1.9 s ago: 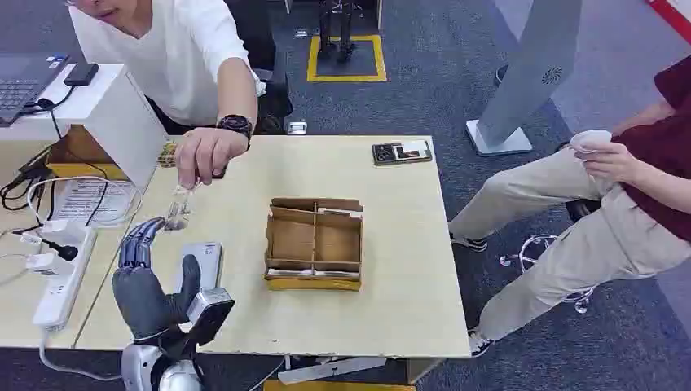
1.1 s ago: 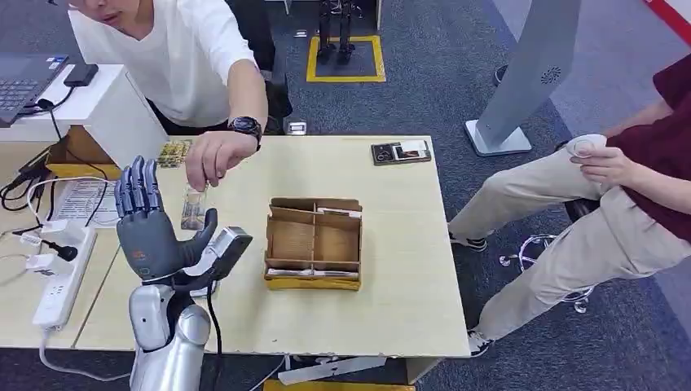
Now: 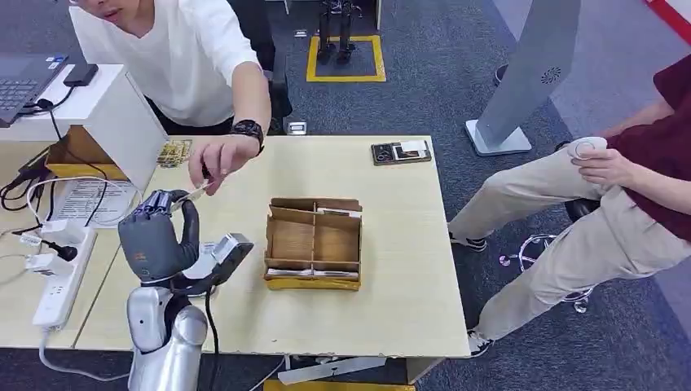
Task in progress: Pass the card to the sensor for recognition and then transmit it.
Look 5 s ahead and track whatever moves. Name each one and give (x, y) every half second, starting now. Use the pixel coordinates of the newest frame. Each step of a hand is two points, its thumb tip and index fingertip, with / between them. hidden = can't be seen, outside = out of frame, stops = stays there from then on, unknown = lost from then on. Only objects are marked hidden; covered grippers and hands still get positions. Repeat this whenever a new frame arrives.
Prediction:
printed picture card: (188, 197) (189, 199) (181, 203) (173, 207) (131, 221) (95, 240) (93, 242) (126, 241) (159, 240) (185, 253) (191, 259)
white paper cup: (592, 159) (592, 166) (607, 192) (622, 217) (632, 230) (628, 223) (596, 206) (587, 212) (577, 217) (574, 220) (572, 223)
five-fingered robot hand: (187, 202)/(184, 194) (186, 203)/(184, 194) (179, 207)/(176, 199) (172, 211)/(169, 203) (127, 228)/(123, 221) (97, 247)/(91, 240) (95, 249)/(87, 242) (128, 248)/(121, 239) (161, 246)/(154, 237) (184, 257)/(177, 248) (190, 262)/(185, 254)
human hand with wristwatch on the left: (209, 192)/(199, 187) (258, 154)/(257, 166) (257, 154)/(257, 166) (256, 154)/(256, 166) (255, 154)/(256, 165) (246, 165)/(248, 176) (240, 178)/(242, 189) stops
human hand on the right: (580, 153)/(571, 162) (582, 162)/(572, 170) (602, 184)/(593, 196) (622, 205)/(614, 222) (634, 216)/(627, 235) (631, 210)/(619, 228) (592, 206)/(586, 215) (582, 211)/(576, 219) (573, 216)/(567, 223) (571, 219)/(565, 226) (569, 221)/(563, 228)

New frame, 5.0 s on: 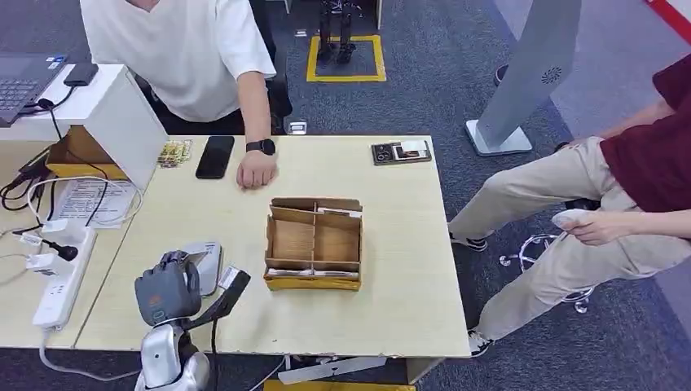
printed picture card: (191, 259) (197, 262) (201, 261) (206, 260) (211, 259) (209, 241) (196, 225) (181, 211) (186, 194) (189, 184) hidden
white paper cup: (572, 223) (571, 225) (570, 225) (570, 225) (569, 225) (588, 186) (588, 164) (574, 163) (582, 160) (596, 156) (618, 148)
five-fingered robot hand: (190, 262)/(185, 254) (194, 266)/(190, 257) (203, 267)/(198, 258) (211, 268)/(207, 259) (219, 269)/(215, 260) (210, 249)/(204, 241) (193, 232)/(187, 224) (181, 224)/(171, 211) (195, 222)/(174, 195) (207, 220)/(173, 184) (216, 221)/(169, 179)
human hand with wristwatch on the left: (239, 177)/(242, 189) (239, 177)/(242, 189) (234, 184)/(236, 197) (229, 192)/(230, 204) (223, 199)/(225, 212) (200, 212)/(208, 228) (183, 210)/(197, 230) (180, 189)/(194, 213) (185, 177)/(194, 196) (183, 165)/(188, 181) (171, 155)/(176, 171)
human hand on the right: (569, 221)/(563, 228) (568, 224)/(560, 229) (567, 223)/(560, 229) (566, 223)/(559, 229) (566, 223)/(558, 229) (581, 182)/(574, 191) (579, 159)/(572, 168) (565, 159)/(558, 167) (572, 154)/(566, 162) (584, 147)/(578, 157) (607, 137)/(599, 149)

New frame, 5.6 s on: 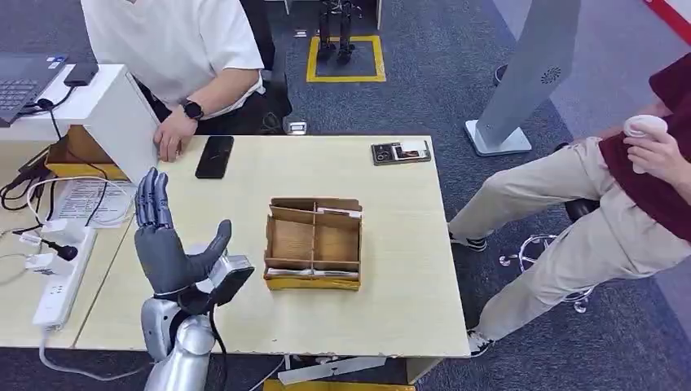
white paper cup: (645, 138) (635, 143) (626, 147) (619, 152) (614, 157) (611, 162) (607, 166) (603, 168) (599, 171) (597, 172) (602, 165)
five-fingered robot hand: (227, 221)/(164, 174) (255, 244)/(208, 193) (284, 267)/(252, 213) (293, 280)/(276, 224) (296, 287)/(289, 230) (292, 286)/(284, 230) (288, 286)/(281, 232) (287, 289)/(283, 239) (286, 293)/(285, 246) (285, 295)/(288, 255) (287, 289)/(295, 274)
human hand with wristwatch on the left: (157, 143)/(162, 158) (197, 144)/(205, 157) (236, 145)/(247, 157) (239, 151)/(249, 161) stops
human hand on the right: (634, 124)/(624, 139) (623, 129)/(617, 144) (612, 133)/(610, 149) (604, 140)/(603, 154) (598, 147)/(598, 160) (595, 152)/(596, 166) (592, 157)/(593, 171) (589, 161)/(590, 175) (586, 165)/(588, 178) (584, 167)/(586, 179) (588, 159)/(587, 172)

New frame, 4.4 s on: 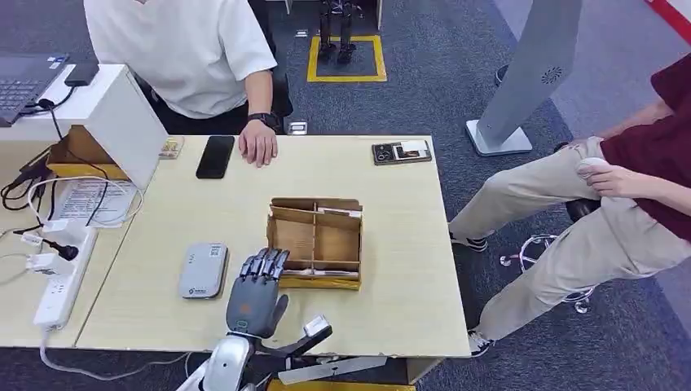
yellow printed card: (290, 272) (291, 279) (292, 282) (292, 282) (292, 282) (292, 282) (292, 282) (292, 281) (293, 272) (294, 261) (292, 245)
white paper cup: (596, 173) (601, 167) (606, 162) (601, 165) (599, 167) (598, 169) (598, 170) (597, 172) (603, 156) (610, 137) (610, 121)
five-fingered robot hand: (285, 296)/(287, 252) (287, 291)/(293, 270) (292, 287)/(286, 240) (288, 276)/(277, 227) (280, 277)/(266, 220) (282, 284)/(273, 229) (284, 292)/(280, 239) (281, 287)/(284, 269) (283, 276)/(286, 267) (285, 263)/(287, 254) (284, 247)/(285, 238)
human hand on the right: (583, 168)/(585, 180) (587, 161)/(587, 173) (592, 157)/(589, 167) (587, 158)/(586, 171) (584, 160)/(585, 174) (583, 162)/(585, 176) (584, 163)/(585, 177) (583, 164)/(585, 178) (589, 148)/(589, 162) (597, 128)/(593, 141) (597, 111)/(592, 124)

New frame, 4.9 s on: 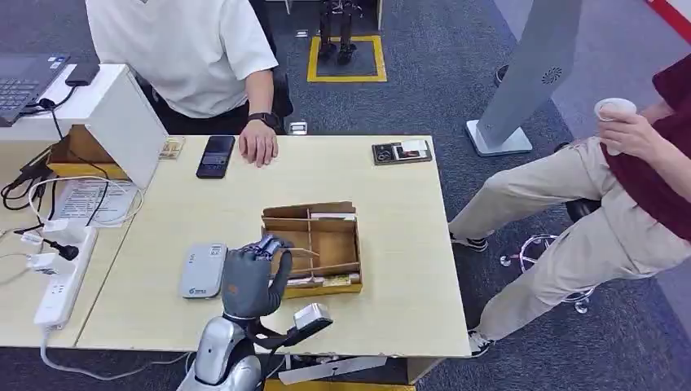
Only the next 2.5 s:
yellow printed card: (296, 252) (278, 218) (261, 185) (238, 158) (195, 152) (168, 149)
white paper cup: (615, 121) (590, 119) (564, 118) (548, 119) (575, 132) (592, 140)
five-fingered robot hand: (287, 254)/(288, 244) (271, 221)/(271, 212) (256, 189)/(254, 179) (246, 167)/(239, 152) (262, 184)/(234, 145) (272, 194)/(231, 140)
human hand with wristwatch on the left: (241, 156)/(249, 163) (246, 156)/(253, 165) (251, 157)/(256, 166) (245, 156)/(250, 165) (194, 145)/(202, 154) (163, 139)/(174, 147)
human hand on the right: (602, 111)/(597, 124) (576, 111)/(573, 123) (550, 110)/(548, 123) (534, 113)/(534, 125) (560, 127)/(559, 138) (575, 135)/(573, 146)

